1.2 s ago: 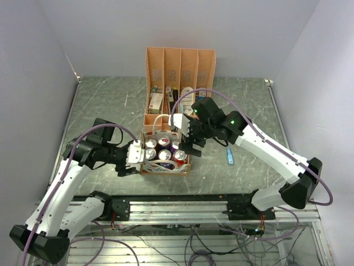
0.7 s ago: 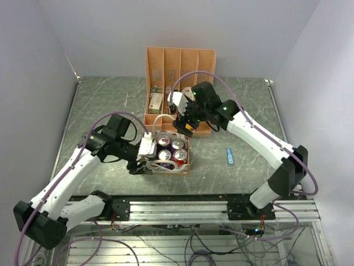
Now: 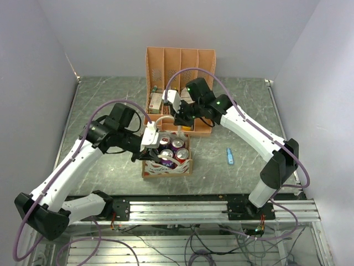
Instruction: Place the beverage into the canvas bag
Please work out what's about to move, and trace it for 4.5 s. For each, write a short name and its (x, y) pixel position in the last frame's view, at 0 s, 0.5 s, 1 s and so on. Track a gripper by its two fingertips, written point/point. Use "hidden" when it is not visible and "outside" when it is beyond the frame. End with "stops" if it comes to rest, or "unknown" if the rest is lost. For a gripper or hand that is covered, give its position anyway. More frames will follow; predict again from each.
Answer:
robot's left gripper: (161, 160)/(161, 160) (158, 163)/(158, 163) (156, 163)/(153, 172) (141, 146)/(143, 162) (102, 114)/(119, 124) (85, 102)/(109, 108) (86, 109)/(110, 114) (81, 111)/(106, 114) (77, 112)/(102, 113) (77, 113)/(102, 114)
robot's right gripper: (175, 123)/(175, 122) (175, 126)/(175, 125) (178, 137)/(181, 123) (207, 122)/(219, 104) (236, 112)/(257, 104) (242, 110)/(265, 105) (246, 109)/(270, 105) (255, 108)/(280, 107) (254, 110)/(279, 107) (252, 110)/(277, 107)

